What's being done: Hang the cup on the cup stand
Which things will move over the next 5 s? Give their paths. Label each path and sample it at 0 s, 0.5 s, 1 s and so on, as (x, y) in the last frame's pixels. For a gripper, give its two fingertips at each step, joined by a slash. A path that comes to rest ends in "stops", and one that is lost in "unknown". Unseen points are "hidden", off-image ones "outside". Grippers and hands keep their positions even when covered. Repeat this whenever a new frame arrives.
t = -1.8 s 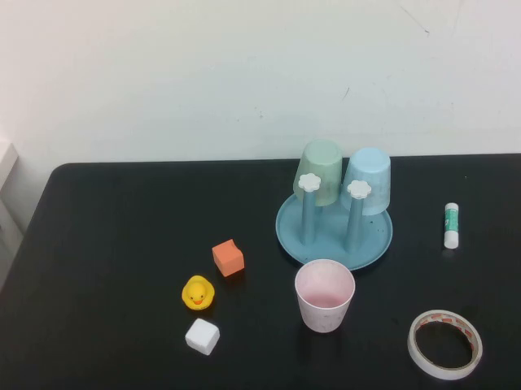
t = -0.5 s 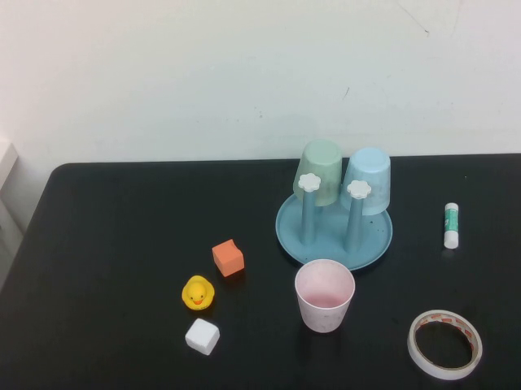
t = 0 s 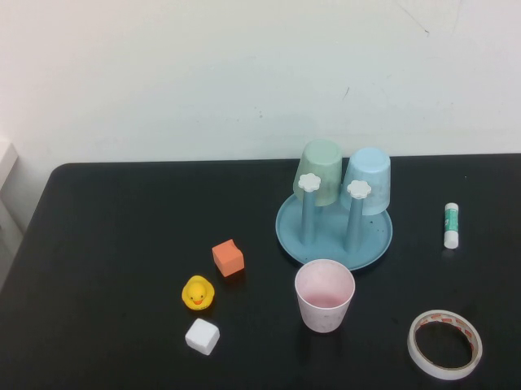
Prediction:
pink plastic cup: (325, 296) (325, 296) (325, 296) (325, 296) (325, 296) (325, 296) (325, 296) (325, 296) (325, 296) (325, 296) (237, 249)
robot's right gripper: outside outside outside outside outside outside outside (498, 245)/(498, 245) (336, 265)/(358, 243) (326, 287)/(347, 269) (321, 266)/(323, 264)

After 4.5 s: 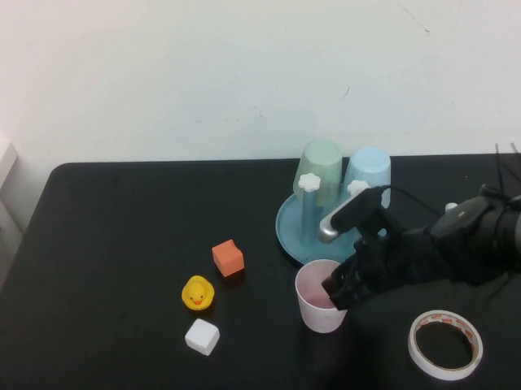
pink plastic cup: (325, 296) (237, 249) (150, 203) (73, 173) (39, 212) (11, 244) (10, 255) (5, 251) (14, 201) (90, 137) (215, 95)
robot's left gripper: outside outside (11, 229)/outside (17, 229)/outside (3, 222)/outside (2, 221)/outside outside outside outside (91, 69)/(140, 105) (236, 38)/(272, 66)
robot's right gripper: (326, 287)/(347, 269) (321, 266)/(323, 264) (191, 142)/(192, 139) (66, 126)/(68, 122) outside/(2, 146) outside outside outside/(9, 197) (126, 324)/(128, 266) (425, 307)/(425, 306) outside

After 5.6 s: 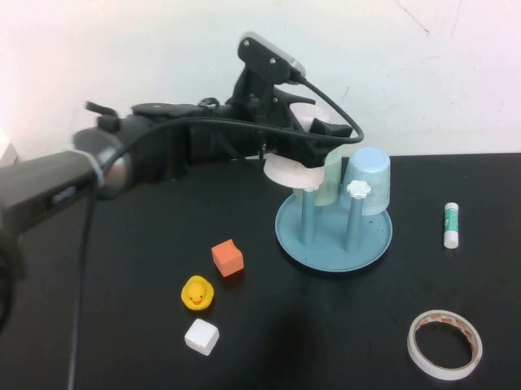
pink plastic cup: (300, 145) (309, 155) (310, 167) (313, 206) stops
robot's left gripper: (315, 109)/(346, 129) (325, 120)/(353, 139) (324, 134)/(351, 152) (315, 118)/(347, 143) outside outside (12, 216)/(12, 216) (20, 355)/(20, 355) outside outside outside

